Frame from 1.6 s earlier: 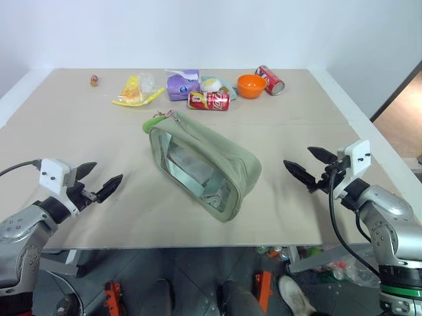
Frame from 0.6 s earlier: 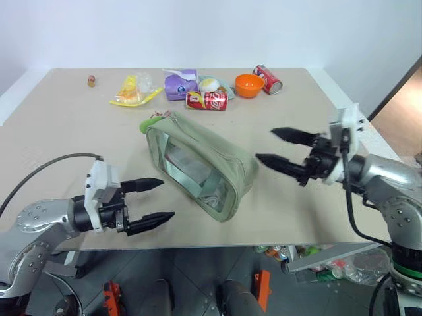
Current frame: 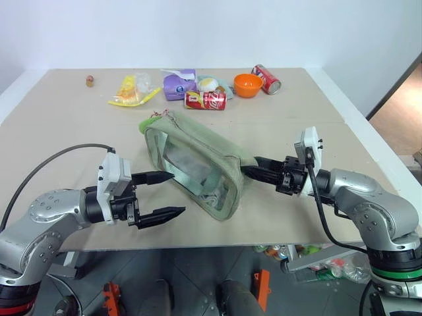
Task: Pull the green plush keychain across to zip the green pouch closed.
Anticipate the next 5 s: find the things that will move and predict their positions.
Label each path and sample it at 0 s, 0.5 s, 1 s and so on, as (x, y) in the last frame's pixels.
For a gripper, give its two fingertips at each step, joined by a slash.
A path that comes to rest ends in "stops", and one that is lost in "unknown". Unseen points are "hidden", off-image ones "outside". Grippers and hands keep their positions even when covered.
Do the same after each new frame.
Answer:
green pouch with clear window: (198, 163) (206, 159) (215, 154) (217, 153) (215, 152) (213, 154) (212, 159) (211, 163) stops
green plush keychain: (150, 123) (154, 127) (158, 130) (159, 132) (158, 131) (157, 134) (154, 140) (151, 146) (147, 154) (144, 153) (157, 133)
left gripper: (175, 175)/(186, 208) (177, 175)/(189, 208) (180, 175)/(191, 207) (181, 173)/(193, 205) (181, 169)/(193, 200) (177, 166)/(191, 196) (172, 160)/(187, 187) (166, 155)/(183, 179) (145, 147)/(164, 166) (135, 151)/(148, 161) (153, 133)/(155, 135)
right gripper: (243, 160)/(241, 169) (261, 135)/(255, 150) (278, 111)/(269, 131) (289, 117)/(275, 139) (260, 143)/(248, 159) (256, 151)/(251, 154) (255, 156)/(252, 160) (255, 162)/(252, 166) stops

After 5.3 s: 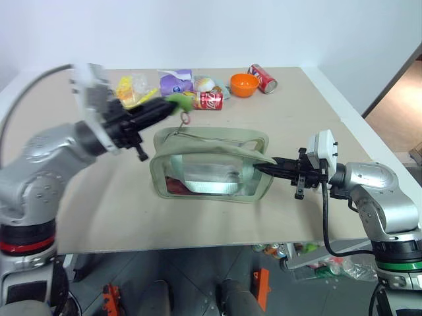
green pouch with clear window: (211, 165) (212, 165) (212, 165) (212, 165) (214, 164) (223, 165) (222, 167) (226, 164) (226, 163) (226, 164) (227, 167)
green plush keychain: (179, 103) (205, 132) (201, 131) (197, 129) (197, 126) (204, 126) (202, 134) (205, 128) (203, 125) (200, 132) (199, 140)
left gripper: (175, 101)/(179, 105) (204, 135)/(210, 145) (186, 142)/(192, 151) (168, 150)/(174, 156) (169, 152)/(172, 155) (176, 153)/(179, 157) (176, 153)/(179, 157) (180, 152)/(184, 156) (181, 152)/(184, 156) (181, 155)/(184, 159) (182, 164)/(185, 168)
right gripper: (256, 161)/(253, 165) (256, 160)/(253, 165) (256, 160)/(253, 164) (256, 159)/(253, 164) (266, 128)/(256, 151) (193, 105)/(181, 142) (195, 126)/(191, 143) (203, 123)/(196, 134) (208, 117)/(200, 133) (201, 104)/(193, 123) (205, 105)/(200, 125)

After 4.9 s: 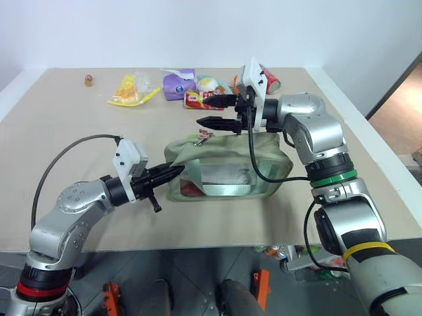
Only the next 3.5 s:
green pouch with clear window: (227, 167) (227, 169) (226, 171) (226, 172) (227, 171) (225, 159) (220, 146) (217, 145)
green plush keychain: (199, 139) (199, 144) (200, 146) (198, 145) (197, 137) (211, 105) (239, 86) (265, 132)
left gripper: (182, 163)/(185, 167) (181, 170)/(184, 174) (181, 166)/(184, 170) (181, 164)/(184, 168) (182, 162)/(185, 166) (180, 151)/(184, 155) (177, 140)/(180, 143) (176, 140)/(179, 143)
right gripper: (202, 101)/(196, 121) (216, 117)/(216, 138) (206, 131)/(211, 149) (201, 137)/(205, 147) (203, 132)/(203, 137) (221, 104)/(218, 111) (246, 87)/(242, 93) (267, 131)/(263, 134)

